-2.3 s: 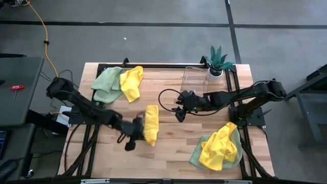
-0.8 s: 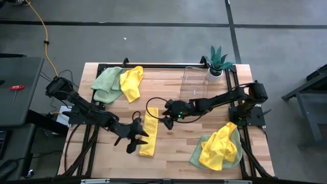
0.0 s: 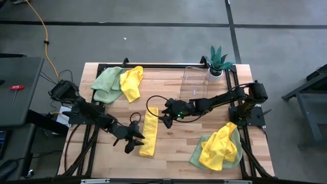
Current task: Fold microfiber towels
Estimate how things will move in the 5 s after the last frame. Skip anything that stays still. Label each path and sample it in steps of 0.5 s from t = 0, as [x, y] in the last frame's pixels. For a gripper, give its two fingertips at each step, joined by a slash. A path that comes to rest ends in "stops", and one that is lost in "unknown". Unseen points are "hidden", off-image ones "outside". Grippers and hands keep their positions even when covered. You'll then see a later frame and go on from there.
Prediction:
yellow microfiber towel: [149, 131] [148, 133] [147, 134] [147, 134] [147, 134] [149, 130] [150, 127] [151, 124] stops
robot's left gripper: [144, 139]/[144, 145] [141, 143]/[140, 148] [134, 148]/[130, 154] [139, 154]/[135, 158] [142, 152]/[139, 155] [140, 149]/[140, 149] [146, 141]/[146, 141] [147, 139]/[147, 139] [149, 134]/[149, 134] stops
robot's right gripper: [158, 118]/[162, 113] [158, 118]/[162, 113] [158, 118]/[162, 113] [160, 118]/[163, 113] [160, 119]/[163, 113] [160, 120]/[163, 114] [163, 134]/[163, 127] [162, 143]/[163, 135] [158, 141]/[160, 133] [155, 139]/[158, 131] [155, 140]/[157, 133]

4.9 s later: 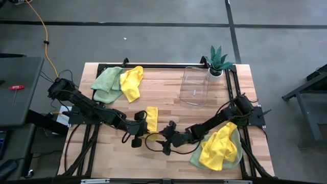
yellow microfiber towel: [151, 124] [151, 124] [151, 124] [150, 125] [149, 125] [149, 124] [150, 124] [149, 123] [149, 122] [149, 119] [148, 116]
robot's left gripper: [150, 133]/[150, 133] [150, 133]/[150, 133] [149, 134]/[149, 134] [147, 137]/[147, 137] [147, 139]/[147, 139] [144, 129]/[144, 129] [144, 122]/[144, 122] [143, 117]/[143, 117] [142, 116]/[142, 116] [141, 112]/[141, 112] [139, 105]/[141, 107]
robot's right gripper: [156, 141]/[158, 133] [156, 139]/[157, 135] [155, 140]/[156, 140] [158, 135]/[158, 135] [156, 132]/[156, 132] [154, 124]/[154, 124] [154, 116]/[154, 116] [154, 114]/[154, 114] stops

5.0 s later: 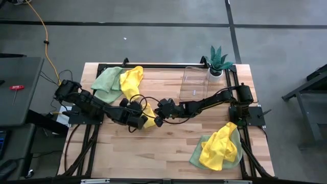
yellow microfiber towel: [148, 116] [148, 116] [148, 116] [149, 115] [152, 113] [152, 110] [151, 107] [150, 102] [150, 100] [151, 93] [153, 88]
robot's left gripper: [139, 105]/[141, 107] [131, 95]/[136, 101] [132, 110]/[136, 110] [136, 117]/[141, 116] [142, 117]/[148, 115] [145, 110]/[148, 109] [147, 107]/[147, 107] [147, 101]/[147, 101] [149, 101]/[149, 101] [148, 92]/[148, 92] [151, 86]/[151, 86]
robot's right gripper: [154, 112]/[154, 112] [153, 113]/[155, 111] [169, 117]/[172, 114] [170, 120]/[175, 115] [170, 120]/[174, 115] [169, 119]/[173, 114] [168, 119]/[172, 114] [168, 116]/[171, 110] [168, 113]/[172, 107] [186, 89]/[191, 87] [182, 98]/[187, 96]

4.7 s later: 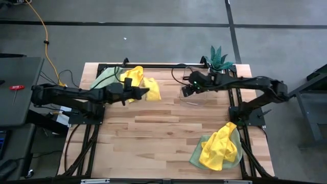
yellow microfiber towel: [151, 89] [154, 86] [154, 86] [156, 86] [158, 83] [156, 79] [157, 79] [158, 82] [160, 85] [178, 87] [190, 89]
clear plastic container: [194, 86] [195, 86] [192, 92] [189, 96] stops
robot's left gripper: [149, 89]/[149, 89] [151, 86]/[151, 86] [151, 87]/[151, 87] [153, 85]/[153, 85] [155, 83]/[155, 83] [151, 74]/[151, 74] [152, 77]/[152, 77] [158, 82]/[158, 82] [158, 82]/[158, 82] [149, 73]/[148, 74] [134, 72]/[134, 74]
robot's right gripper: [185, 90]/[190, 89] [181, 100]/[185, 98] [178, 110]/[181, 108] [178, 99]/[180, 97] [172, 86]/[174, 84] [165, 81]/[164, 82] [164, 80]/[162, 82] [162, 83]/[162, 85] [162, 86]/[162, 86] [173, 81]/[173, 81] [196, 94]/[196, 94]

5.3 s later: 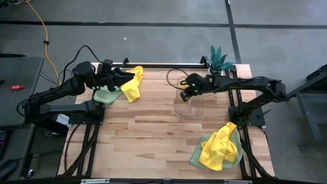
yellow microfiber towel: [187, 89] [185, 91] [186, 92] [181, 92] [178, 91] [191, 93] [192, 89] [182, 91] [183, 92] [185, 94] [188, 95]
clear plastic container: [189, 96] [189, 96] [188, 96] [184, 95] [175, 94] [182, 95] [189, 96] [189, 96] [191, 96] [193, 96] [196, 96]
robot's right gripper: [184, 92]/[184, 92] [186, 94]/[186, 94] [187, 92]/[187, 92] [180, 92]/[180, 92] [179, 92]/[179, 92] [192, 95]/[192, 95] [191, 91]/[191, 91] [181, 92]/[181, 92] [181, 92]/[181, 92] [183, 94]/[187, 94] [190, 92]/[195, 93]

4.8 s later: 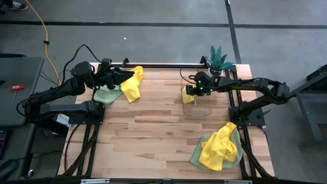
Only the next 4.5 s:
yellow microfiber towel: [188, 95] [188, 95] [192, 96] [194, 96] [194, 96] [193, 96] [192, 95] stops
robot's left gripper: [134, 72]/[134, 74] [134, 72]/[134, 74] [135, 72]/[134, 74] [135, 73]/[135, 75] [135, 73]/[135, 75] [136, 73]/[135, 75] [136, 73]/[135, 75] [136, 73]/[135, 75] [136, 76]/[135, 79] [131, 91]/[133, 98]
robot's right gripper: [187, 93]/[191, 93] [191, 88]/[195, 88] [187, 94]/[187, 94] [196, 96]/[196, 96] [201, 92]/[201, 92] [203, 96]/[203, 96] [197, 94]/[197, 94] [199, 90]/[199, 90] [185, 88]/[185, 88] [178, 89]/[178, 89]

